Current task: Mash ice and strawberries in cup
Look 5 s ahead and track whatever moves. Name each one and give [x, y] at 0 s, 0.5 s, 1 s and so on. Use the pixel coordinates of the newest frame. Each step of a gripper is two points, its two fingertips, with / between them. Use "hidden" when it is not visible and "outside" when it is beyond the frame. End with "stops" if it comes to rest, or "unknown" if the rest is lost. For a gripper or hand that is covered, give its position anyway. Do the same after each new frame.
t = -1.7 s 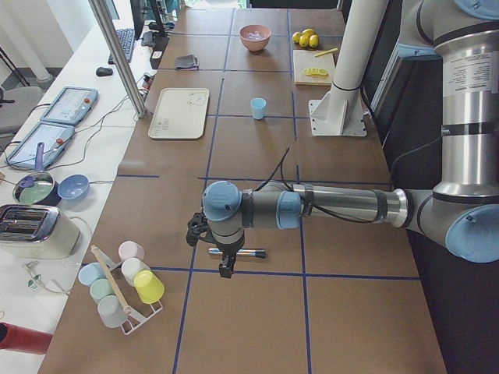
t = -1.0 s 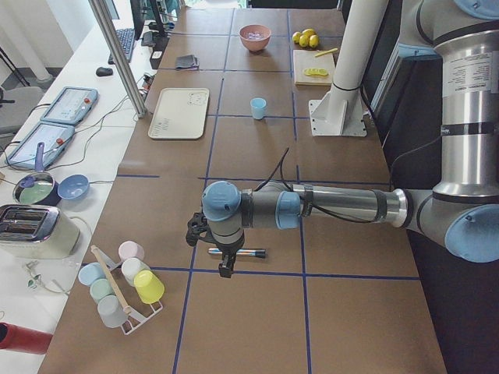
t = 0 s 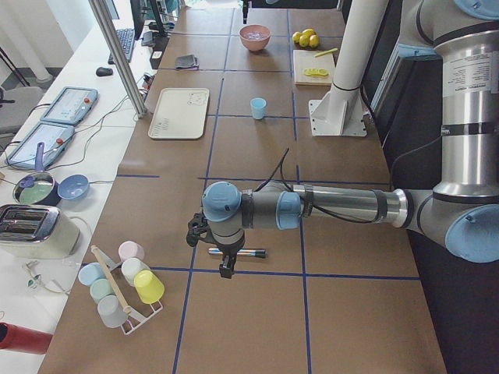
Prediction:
robot's right gripper: [245, 26]/[246, 20] [248, 33]/[249, 27] [250, 37]/[250, 31] [250, 38]/[250, 33] [249, 37]/[249, 35] [246, 32]/[246, 30] [235, 29]/[235, 27] [232, 47]/[232, 45] [240, 73]/[241, 70] [247, 94]/[248, 92] [251, 99]/[252, 96]

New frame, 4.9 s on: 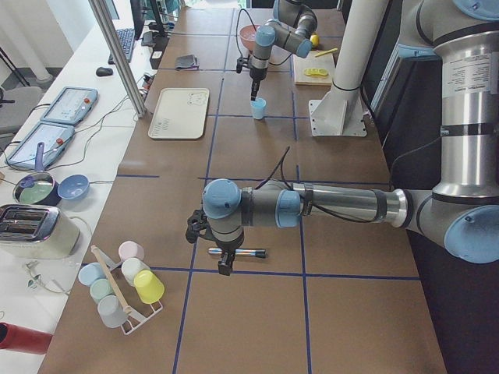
robot's right gripper: [251, 99]/[251, 96] [253, 101]/[254, 97] [255, 103]/[257, 93] [244, 80]/[246, 70] [244, 47]/[244, 38] [252, 32]/[250, 25] [258, 33]/[254, 28] [259, 35]/[255, 31] stops

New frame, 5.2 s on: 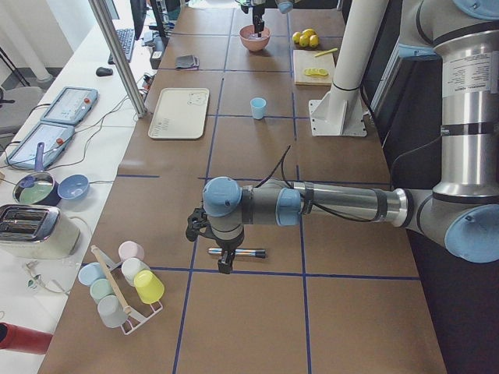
robot's right gripper: [259, 37]/[256, 34] [259, 37]/[256, 34] [259, 38]/[256, 34] [259, 38]/[257, 35] [259, 38]/[257, 35] [259, 39]/[257, 36] [259, 38]/[258, 37] [258, 36]/[257, 35] [250, 30]/[249, 29] [241, 43]/[241, 41] [246, 71]/[247, 69]

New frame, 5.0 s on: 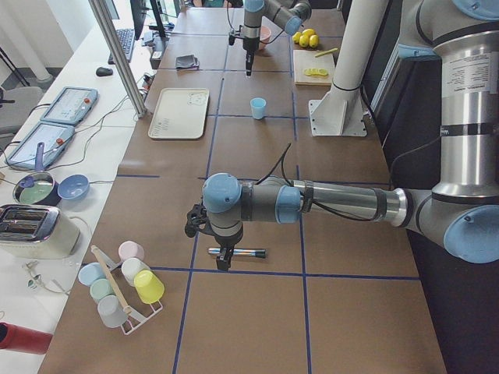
robot's right gripper: [246, 72]/[247, 70] [253, 94]/[254, 91] [256, 98]/[256, 95] [257, 100]/[258, 91] [246, 81]/[249, 72] [243, 54]/[243, 45] [251, 32]/[248, 22] [258, 29]/[254, 20] [259, 33]/[256, 25] [261, 37]/[257, 29] [261, 38]/[258, 32]

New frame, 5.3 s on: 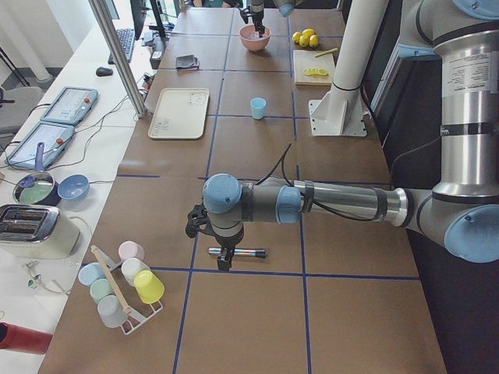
robot's right gripper: [260, 38]/[257, 32] [259, 37]/[256, 32] [259, 36]/[256, 31] [258, 34]/[256, 32] [255, 28]/[254, 26] [242, 28]/[242, 27] [242, 49]/[242, 47] [250, 76]/[251, 74] [257, 92]/[257, 90] [257, 98]/[257, 95] [257, 101]/[259, 94]

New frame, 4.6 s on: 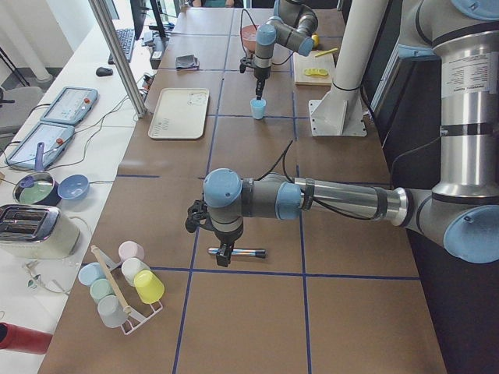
robot's left gripper: [227, 261]/[236, 234] [227, 261]/[236, 234] [227, 257]/[237, 231] [209, 241]/[223, 217] [202, 236]/[217, 213] [200, 231]/[215, 208] [211, 217]/[224, 195] [228, 212]/[237, 192] [238, 206]/[245, 188] [245, 208]/[252, 190] [248, 214]/[254, 196]
robot's right gripper: [257, 98]/[258, 96] [256, 101]/[258, 92] [237, 81]/[241, 72] [224, 46]/[225, 37] [232, 11]/[230, 4] outside outside stops

